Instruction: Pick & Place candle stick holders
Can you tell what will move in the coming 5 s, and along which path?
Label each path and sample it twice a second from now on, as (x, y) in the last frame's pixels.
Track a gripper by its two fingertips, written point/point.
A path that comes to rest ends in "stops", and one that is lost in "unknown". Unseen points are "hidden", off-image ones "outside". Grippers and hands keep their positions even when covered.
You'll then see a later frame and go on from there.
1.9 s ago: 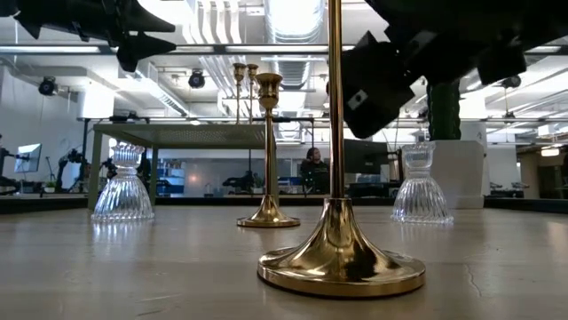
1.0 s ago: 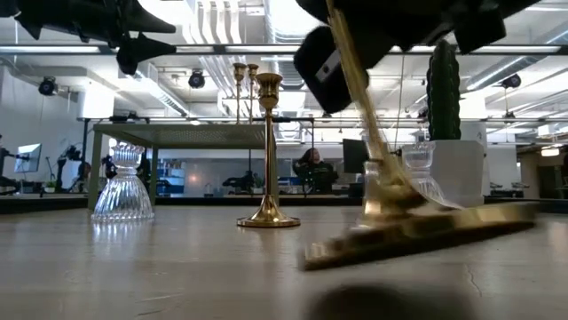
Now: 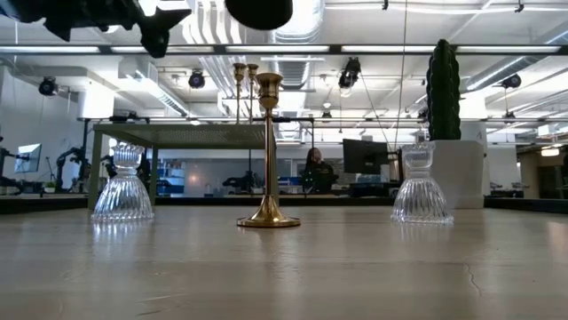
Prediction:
tall brass candlestick holder: (258, 4) (239, 21) (229, 22) (229, 25) (227, 26) (218, 22) (212, 34) (206, 51) (205, 81) (213, 94) (212, 100)
robot's left gripper: (192, 16)/outside (216, 9)/outside (237, 3)/outside (248, 4)/outside outside outside (219, 24)/(219, 23) (204, 55)/(205, 54) (203, 84)/(204, 84) (216, 100)/(217, 100) (213, 108)/(214, 108)
robot's right gripper: outside outside outside outside outside outside outside (345, 24)/(343, 33) (366, 26)/(364, 32) stops

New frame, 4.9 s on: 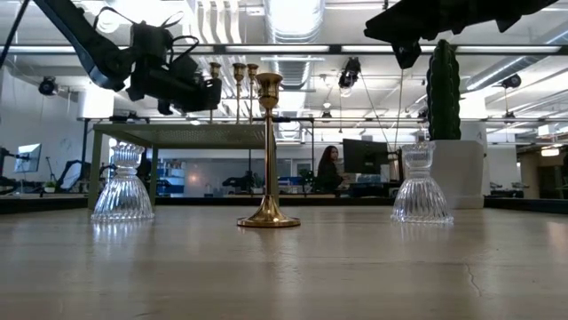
robot's left gripper: (213, 106)/(214, 106) (212, 109)/(213, 109) (208, 109)/(210, 109) (213, 108)/(214, 108) (209, 110)/(215, 109) (194, 98)/(208, 95) (173, 62)/(181, 50) (129, 48)/(118, 16) (56, 53)/(43, 14) (92, 59)/(73, 21) outside

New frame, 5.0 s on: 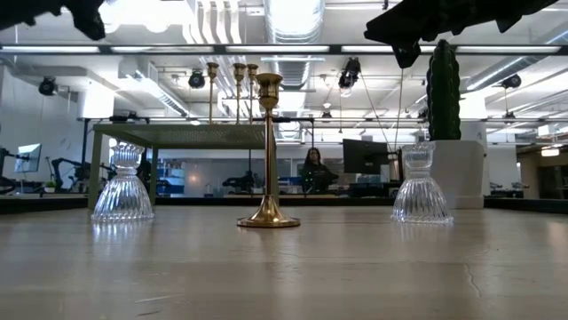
robot's left gripper: outside (181, 48)/(181, 37) outside (131, 51)/(111, 19) (95, 81)/(66, 44) outside outside outside outside outside outside

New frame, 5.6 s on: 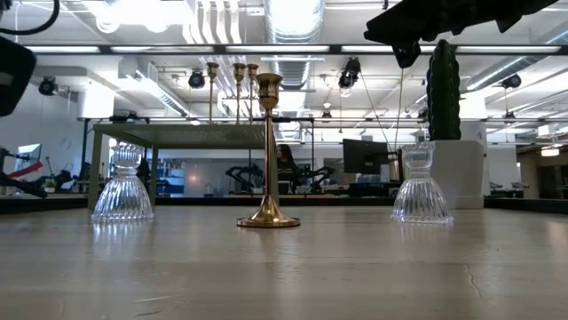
tall brass candlestick holder: hidden (4, 78) (145, 12) (145, 28) (153, 56) (161, 80) (170, 92) (173, 95) stops
robot's left gripper: outside outside outside outside (161, 45)/(163, 44) (168, 72)/(169, 72) (176, 87)/(178, 87) (175, 94)/(176, 94) (176, 97)/(177, 97) stops

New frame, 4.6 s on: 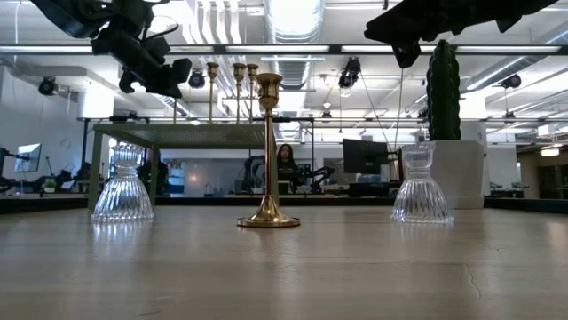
robot's left gripper: (177, 97)/(179, 97) (175, 101)/(176, 101) (176, 102)/(177, 102) (171, 105)/(180, 104) (158, 99)/(174, 97) (146, 90)/(161, 82) (151, 60)/(151, 35) (168, 43)/(152, 11) (195, 65)/(170, 34) (210, 116)/(186, 94) (230, 133)/(207, 120)

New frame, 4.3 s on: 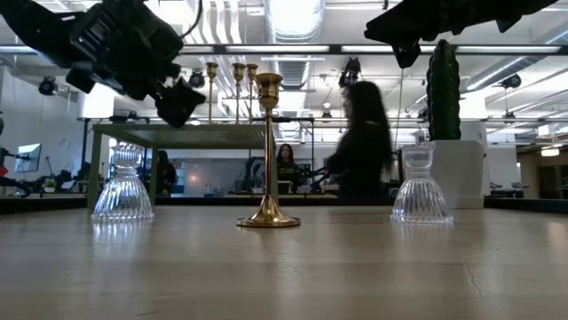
short brass candlestick holder: (268, 150) (268, 150) (268, 150) (268, 150) (268, 139) (268, 127) (268, 116) (227, 74) (203, 69) (185, 82) (174, 96)
robot's left gripper: (205, 98)/(181, 72) (223, 129)/(200, 116) (251, 134)/(226, 123) (275, 136)/(254, 125) (276, 134)/(265, 127) (283, 136)/(282, 136) (275, 101)/(275, 100) (231, 67)/(231, 66) (203, 62)/(204, 61) (182, 69)/(183, 69) (175, 94)/(177, 94)

